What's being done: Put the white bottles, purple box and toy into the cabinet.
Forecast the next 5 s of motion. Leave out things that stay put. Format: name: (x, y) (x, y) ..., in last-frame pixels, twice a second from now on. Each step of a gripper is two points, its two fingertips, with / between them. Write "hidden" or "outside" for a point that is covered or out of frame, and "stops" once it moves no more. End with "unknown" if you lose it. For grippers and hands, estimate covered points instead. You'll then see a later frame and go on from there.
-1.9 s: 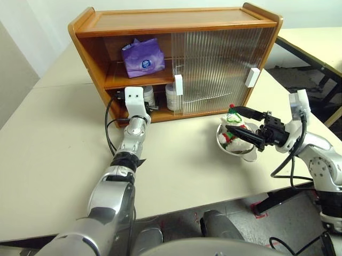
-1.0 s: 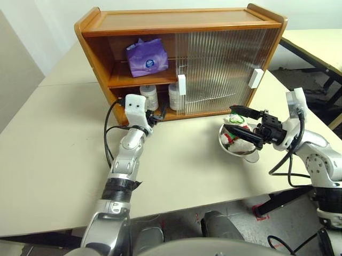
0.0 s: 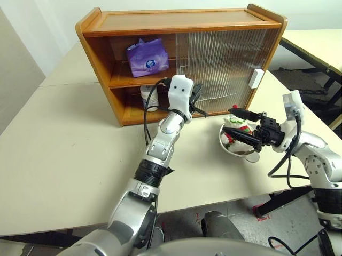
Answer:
ribbed clear sliding door: (214, 75) (214, 75) (199, 75) (172, 77) (151, 78) stops
left gripper: (198, 84)/(202, 85) (186, 83)/(190, 84) (173, 84)/(177, 84) (145, 87)/(150, 87) (122, 88)/(127, 89) (135, 90)/(142, 97) (148, 93)/(158, 105) (161, 97)/(173, 113) (164, 97)/(177, 113) (166, 98)/(179, 114) (168, 98)/(182, 114)
right gripper: (228, 110)/(222, 129) (229, 109)/(223, 127) (229, 109)/(223, 127) (229, 108)/(224, 126) (227, 108)/(222, 126) (231, 104)/(225, 121) (236, 100)/(227, 116) (247, 90)/(235, 103) (261, 84)/(261, 85) (270, 80)/(269, 82) (273, 78)/(273, 79)

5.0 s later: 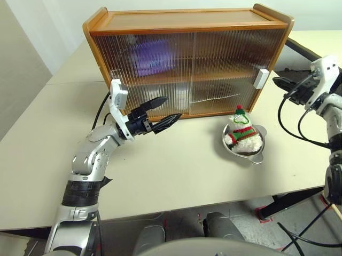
cracked ribbed clear sliding door: (227, 74) (218, 75) (200, 75) (185, 76) (172, 76) (165, 76) (164, 77) (163, 77) (161, 77) stops
right gripper: (273, 78)/(273, 79) (258, 78)/(257, 80) (241, 77)/(241, 79) (226, 82)/(226, 84) (214, 82)/(214, 84) (212, 78)/(211, 81) (230, 77)/(227, 81) (249, 75)/(243, 81) (258, 93)/(245, 102) (257, 114)/(240, 123) (252, 125)/(236, 132)

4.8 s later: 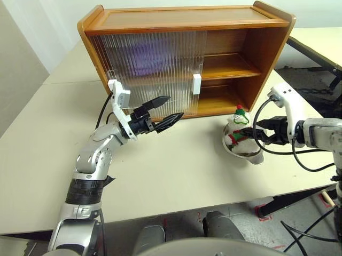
white plush snowman toy: (244, 133) (244, 135) (244, 135) (247, 109) (251, 83) (241, 64) (233, 54) (231, 51) (229, 53) stops
right gripper: (254, 124)/(237, 132) (250, 126)/(235, 133) (245, 129)/(234, 133) (248, 104)/(239, 108) (251, 79)/(243, 83) (243, 61)/(235, 64) (237, 51)/(229, 54) (235, 47)/(227, 50) (240, 45)/(227, 48) (248, 46)/(230, 53) (265, 81)/(247, 91)

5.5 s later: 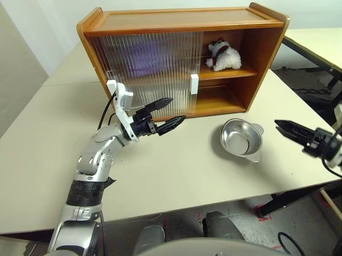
steel bowl with ear handles: (244, 140) (244, 140) (244, 140) (244, 140) (244, 140) (243, 138) (239, 136) (234, 136) (229, 135) (231, 139) (232, 144)
right gripper: (274, 121)/(276, 127) (271, 153)/(267, 164) (258, 156)/(252, 166) (253, 153)/(247, 164) (254, 153)/(249, 163) (252, 155)/(250, 159) (249, 149)/(248, 151) (247, 140)/(247, 141) (245, 130)/(245, 132) (251, 146)/(251, 147) (251, 153)/(249, 162)

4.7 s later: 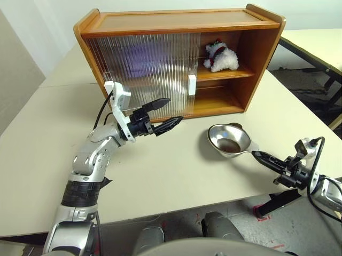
steel bowl with ear handles: (230, 140) (232, 145) (232, 145) (232, 145) (231, 144) (230, 140) (228, 126) (225, 111) (222, 103) (223, 95) (227, 95)
right gripper: (252, 151)/(252, 153) (251, 152)/(249, 164) (257, 145)/(253, 159) (256, 141)/(253, 156) (255, 143)/(254, 145) (253, 138)/(253, 140) (252, 124)/(251, 126) (248, 111)/(247, 113) (243, 104)/(242, 106) (241, 96)/(240, 99) (243, 96)/(242, 99)

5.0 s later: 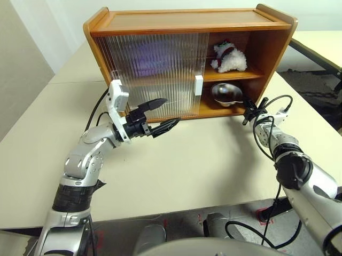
cracked ribbed clear sliding door: (159, 77) (159, 77) (159, 77) (159, 77) (159, 77) (159, 77) (159, 77) (164, 77) (178, 76) (201, 75) (226, 74)
steel bowl with ear handles: (227, 95) (220, 95) (220, 95) (219, 95) (215, 95) (218, 95) stops
left gripper: (168, 100)/(181, 118) (167, 100)/(180, 118) (170, 101)/(184, 120) (172, 103)/(184, 121) (169, 104)/(181, 122) (164, 105)/(177, 123) (161, 106)/(175, 123) (161, 106)/(175, 123) (163, 105)/(177, 123) stops
right gripper: (244, 97)/(243, 99) (242, 95)/(235, 105) (250, 90)/(238, 106) (244, 102)/(242, 106) (224, 107)/(212, 113) (185, 96)/(183, 98) (178, 83)/(177, 85) (192, 83)/(191, 85) (205, 81)/(204, 83) (228, 79)/(226, 81) (253, 79)/(251, 81)

